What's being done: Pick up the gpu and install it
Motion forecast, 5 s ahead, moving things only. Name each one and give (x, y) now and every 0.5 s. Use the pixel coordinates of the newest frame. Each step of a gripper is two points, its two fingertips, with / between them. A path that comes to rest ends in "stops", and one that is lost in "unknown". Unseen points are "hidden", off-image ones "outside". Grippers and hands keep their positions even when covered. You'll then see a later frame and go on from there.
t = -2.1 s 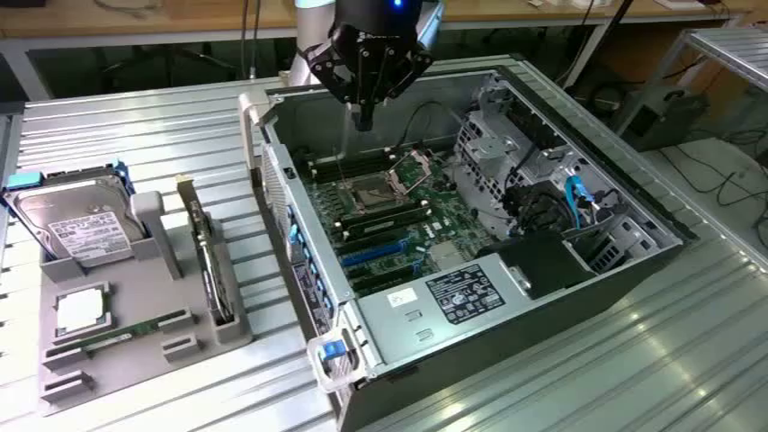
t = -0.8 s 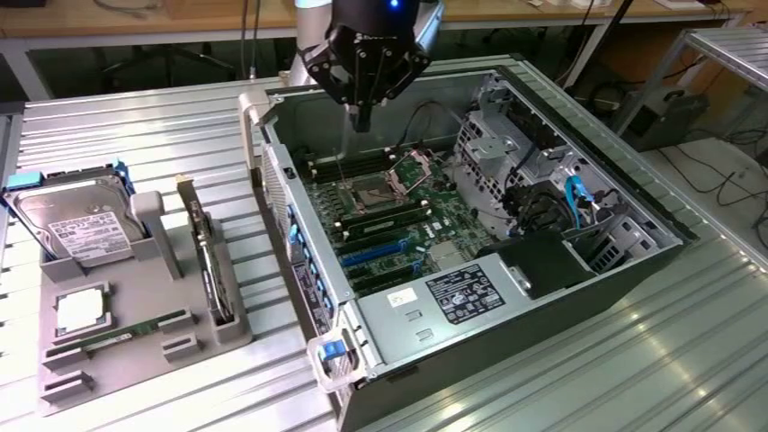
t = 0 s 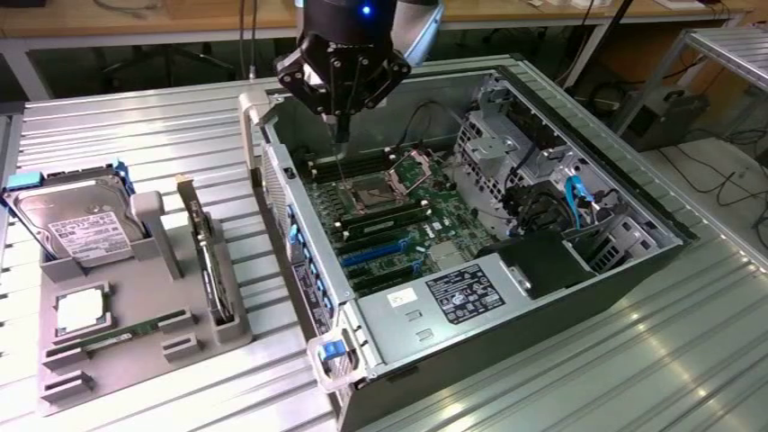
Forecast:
gripper: (340, 139)/(340, 139) (326, 145)/(326, 146) (300, 156)/(299, 156) (281, 163)/(280, 163) (255, 173)/(255, 173) (233, 181)/(233, 181) (202, 192)/(202, 193) (197, 196)/(196, 196) stops

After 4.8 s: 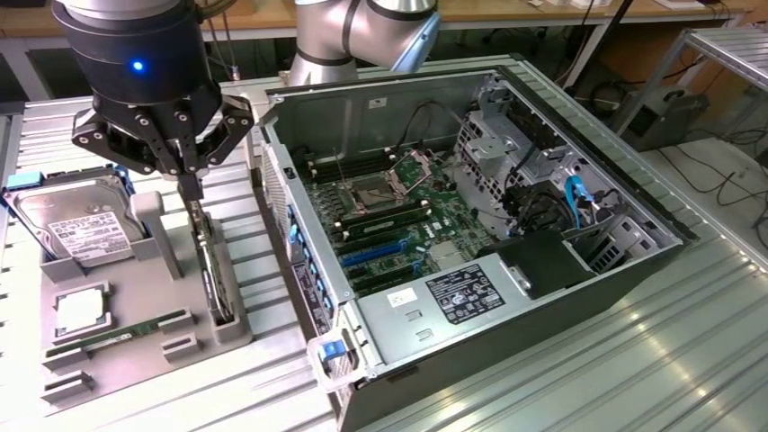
gripper: (197, 196)/(196, 196) (207, 194)/(185, 198) (212, 200)/(182, 205) (213, 209)/(185, 215) (215, 216)/(186, 221) (216, 221)/(188, 227) (217, 228)/(190, 234) (217, 234)/(190, 240) (213, 241)/(186, 246) (215, 248)/(189, 253) (216, 253)/(191, 258)

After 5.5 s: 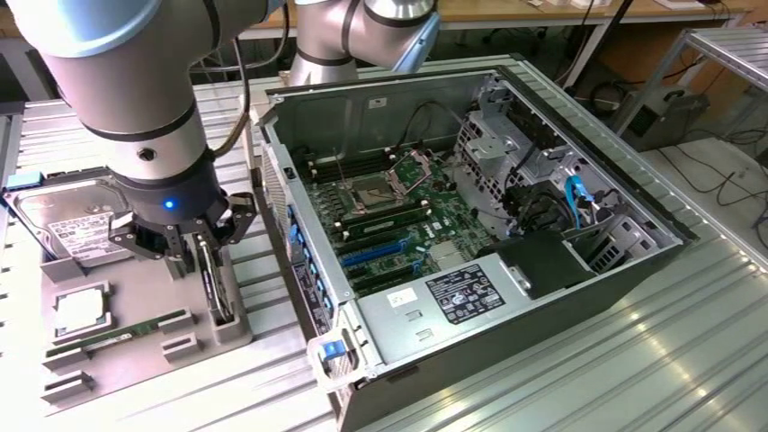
graphics card: (210, 260) (210, 260) (210, 260) (210, 260) (210, 260) (208, 261) (208, 262) (207, 261) (206, 259) (203, 254) (199, 245)
gripper: (219, 262)/(194, 268) (219, 263)/(195, 268) (220, 264)/(196, 269) (220, 264)/(196, 269) (220, 264)/(196, 269) (216, 265)/(200, 269) (216, 266)/(201, 269) (215, 266)/(200, 269) (213, 264)/(198, 267) (210, 258)/(195, 261) (207, 248)/(191, 251)

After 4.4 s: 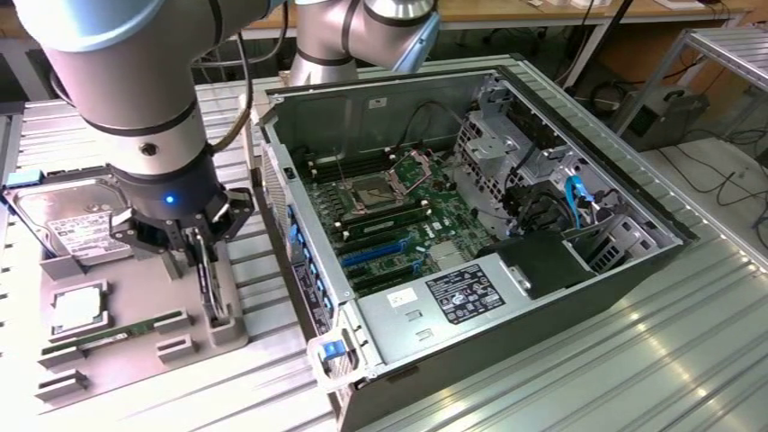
graphics card: (204, 256) (200, 247) (195, 235) (191, 220) (193, 201) (200, 183) (215, 165) (234, 148) (260, 135) (284, 126) (309, 123)
gripper: (211, 260)/(196, 263) (208, 250)/(192, 254) (204, 236)/(187, 240) (201, 219)/(183, 222) (203, 202)/(185, 205) (210, 183)/(191, 187) (222, 164)/(203, 167) (242, 142)/(222, 145) (266, 122)/(246, 124) (290, 114)/(271, 116) (312, 109)/(294, 110)

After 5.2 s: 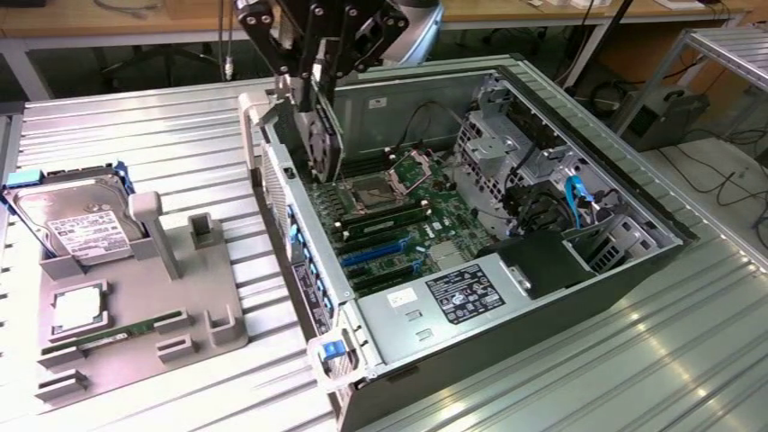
graphics card: (319, 122) (346, 121) (371, 120) (391, 121) (412, 122) (419, 126) (427, 129) stops
gripper: (327, 106)/(311, 107) (350, 103)/(334, 104) (375, 105)/(360, 106) (395, 108)/(381, 109) (418, 112)/(405, 114) (435, 116)/(423, 118) (440, 118)/(428, 119) stops

